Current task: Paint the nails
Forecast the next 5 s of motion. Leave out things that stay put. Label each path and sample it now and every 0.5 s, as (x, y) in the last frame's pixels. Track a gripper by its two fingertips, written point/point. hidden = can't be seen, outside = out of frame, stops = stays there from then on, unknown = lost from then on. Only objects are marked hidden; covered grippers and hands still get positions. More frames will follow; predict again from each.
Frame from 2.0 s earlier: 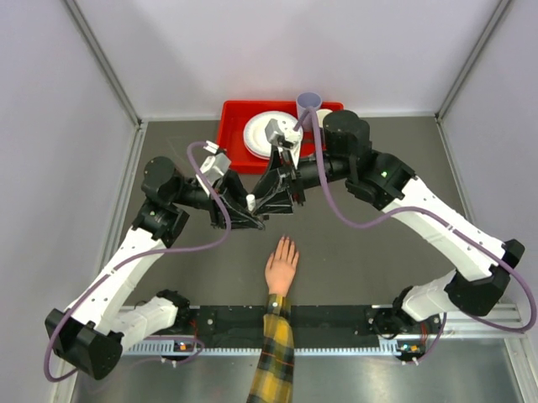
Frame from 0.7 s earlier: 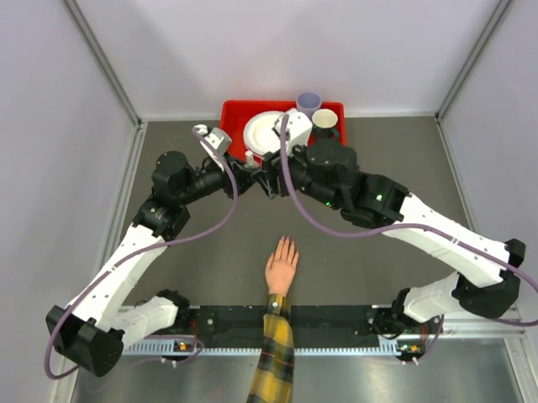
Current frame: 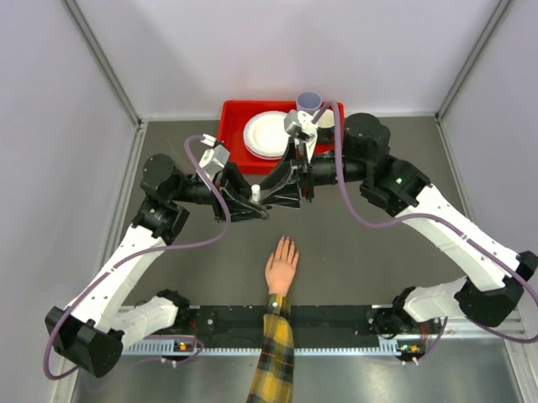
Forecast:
nail polish bottle with white cap: (256, 196) (261, 199) (258, 183) (256, 166) (256, 188) (260, 195) (256, 163) (258, 176) (256, 194) (259, 195) (256, 168)
robot's left gripper: (272, 207)/(270, 214) (271, 208)/(269, 215) (264, 172)/(267, 177) (265, 171)/(268, 176) (272, 201)/(271, 208) (271, 205)/(269, 211) (266, 169)/(269, 174) (267, 171)/(270, 175) (270, 204)/(268, 211) (270, 205)/(268, 212) (270, 179)/(272, 185)
robot's right gripper: (259, 199)/(259, 186) (252, 194)/(251, 189) (251, 162)/(252, 161) (263, 162)/(280, 149) (259, 192)/(260, 180) (249, 193)/(249, 188) (251, 158)/(252, 157) (266, 160)/(283, 147) (261, 183)/(262, 171) (252, 191)/(251, 183) (252, 165)/(252, 164)

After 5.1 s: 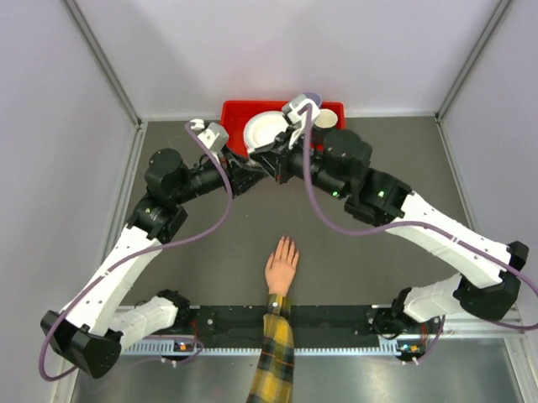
nail polish bottle with white cap: (255, 160) (255, 158) (258, 191) (257, 194) (259, 191) (237, 152) (255, 188) (256, 193) (256, 189) stops
robot's left gripper: (263, 164)/(267, 169) (265, 164)/(269, 168) (272, 203)/(270, 209) (272, 204)/(270, 211) (272, 200)/(271, 206) (251, 152)/(255, 156) (273, 198)/(272, 205) (272, 203)/(271, 210) (272, 195)/(272, 201) stops
robot's right gripper: (253, 153)/(254, 152) (264, 158)/(278, 151) (260, 184)/(263, 168) (258, 192)/(256, 179) (252, 183)/(252, 182) (257, 172)/(257, 172) (267, 175)/(272, 166) (252, 193)/(253, 182) (246, 185)/(249, 176) (244, 181)/(247, 174) (245, 179)/(245, 179)

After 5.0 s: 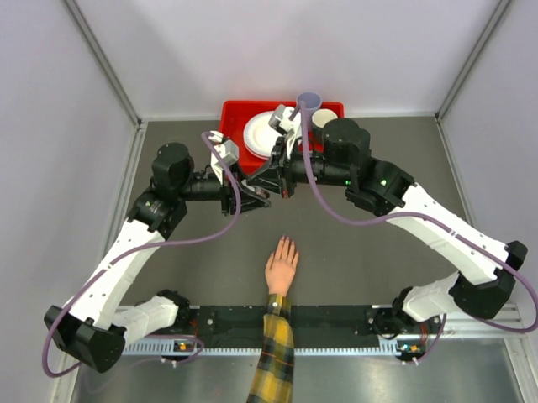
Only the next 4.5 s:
nail polish bottle with white cap: (255, 189) (254, 188) hidden hidden hidden hidden hidden hidden (230, 202) (230, 202)
robot's left gripper: (270, 196)/(270, 202) (268, 193)/(269, 199) (250, 182)/(255, 185) (235, 203)/(240, 204) (229, 204)/(234, 204) (228, 202)/(233, 201) (227, 202)/(233, 201) (223, 203)/(239, 199) (217, 192)/(244, 189) (179, 120)/(215, 125)
robot's right gripper: (247, 180)/(247, 180) (271, 163)/(286, 160) (289, 168)/(307, 170) (297, 166)/(316, 166) (298, 171)/(317, 171) (298, 171)/(317, 171) (299, 171)/(318, 171) (299, 171)/(318, 171) (300, 173)/(320, 172) (349, 159)/(382, 154)

